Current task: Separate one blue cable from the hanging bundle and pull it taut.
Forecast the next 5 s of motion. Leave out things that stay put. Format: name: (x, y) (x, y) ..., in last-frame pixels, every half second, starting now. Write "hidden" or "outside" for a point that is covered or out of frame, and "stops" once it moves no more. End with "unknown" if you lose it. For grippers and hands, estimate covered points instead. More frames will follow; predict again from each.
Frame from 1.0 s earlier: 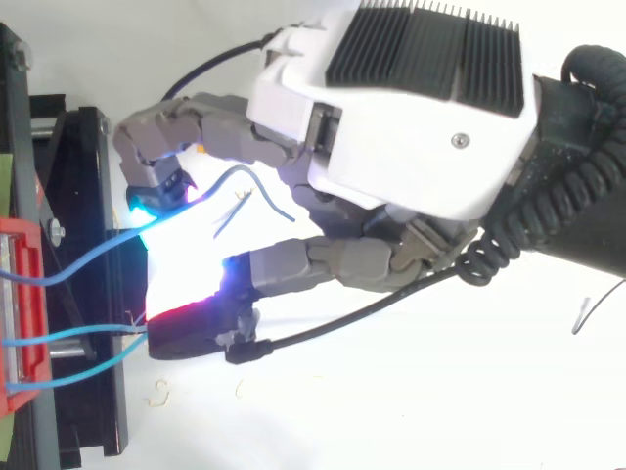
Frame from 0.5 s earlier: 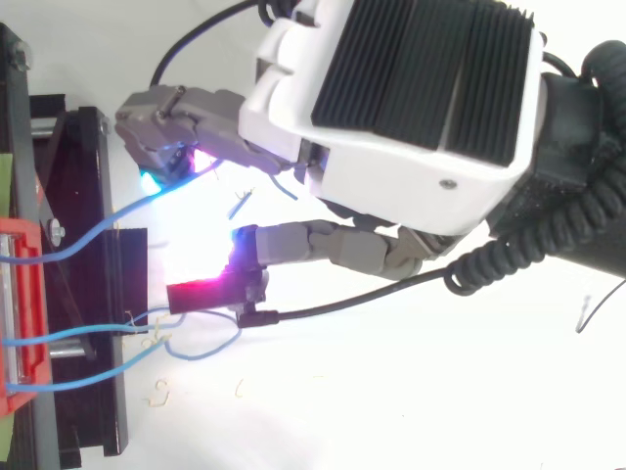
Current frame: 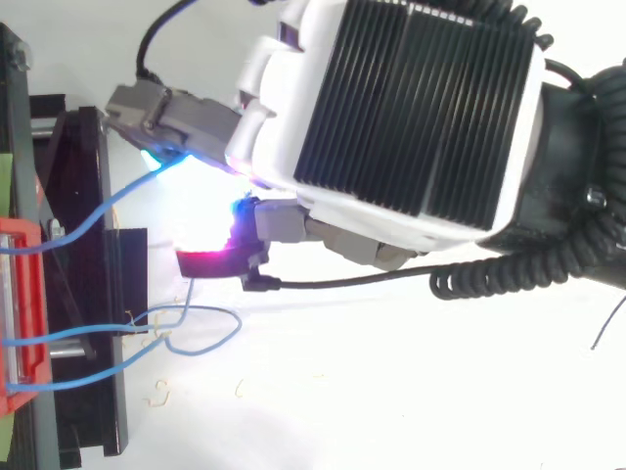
blue cable: (122, 193) (147, 216) (168, 196) (152, 230) (162, 254) (172, 278) (179, 283) (187, 282) (191, 284) (193, 278) (193, 275)
robot's hand: (327, 204) (399, 178) (387, 195) (387, 207) (399, 232) (415, 250) (422, 253) (441, 255) (451, 254) (460, 234) (463, 228)

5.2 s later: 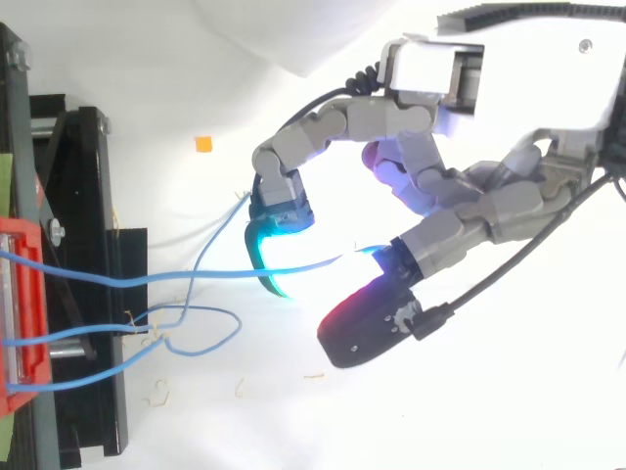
blue cable: (194, 274) (201, 275) (208, 277) (222, 283) (227, 291) (232, 305) (245, 324) (263, 320) (278, 321) (273, 347) (270, 354)
robot's hand: (463, 228) (462, 227) (462, 221) (456, 246) (457, 245) (467, 270) (499, 288) (530, 284) (572, 265) (557, 265) (555, 264)

